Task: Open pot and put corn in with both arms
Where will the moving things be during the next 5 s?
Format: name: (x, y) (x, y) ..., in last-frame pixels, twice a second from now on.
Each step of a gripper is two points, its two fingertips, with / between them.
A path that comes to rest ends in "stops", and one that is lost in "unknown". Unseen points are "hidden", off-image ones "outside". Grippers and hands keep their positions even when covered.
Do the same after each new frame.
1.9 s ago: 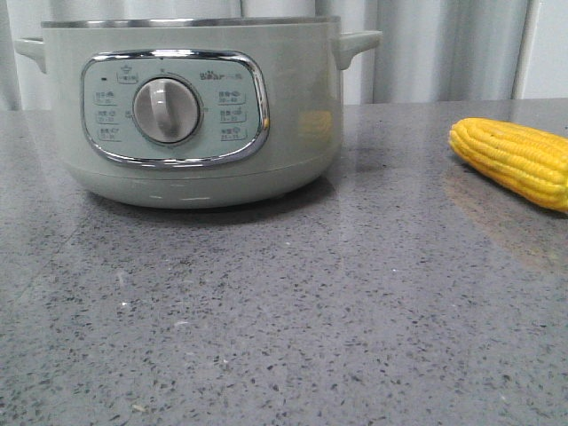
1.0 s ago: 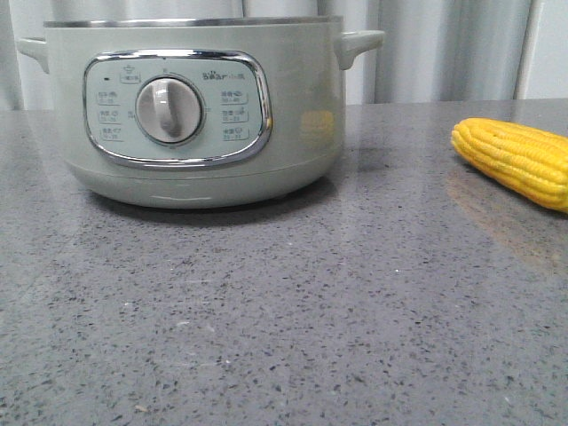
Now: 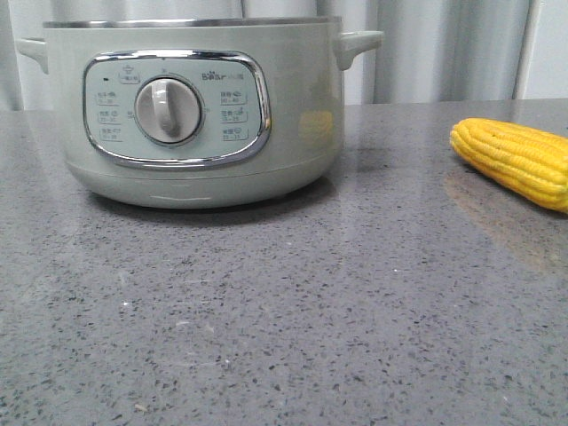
yellow corn cob: (517, 162) (517, 162) (517, 162) (515, 139) hidden (217, 6) hidden hidden hidden hidden hidden
right gripper: outside outside (545, 81)/(566, 71) (509, 126)/(545, 121) outside outside outside outside outside outside outside

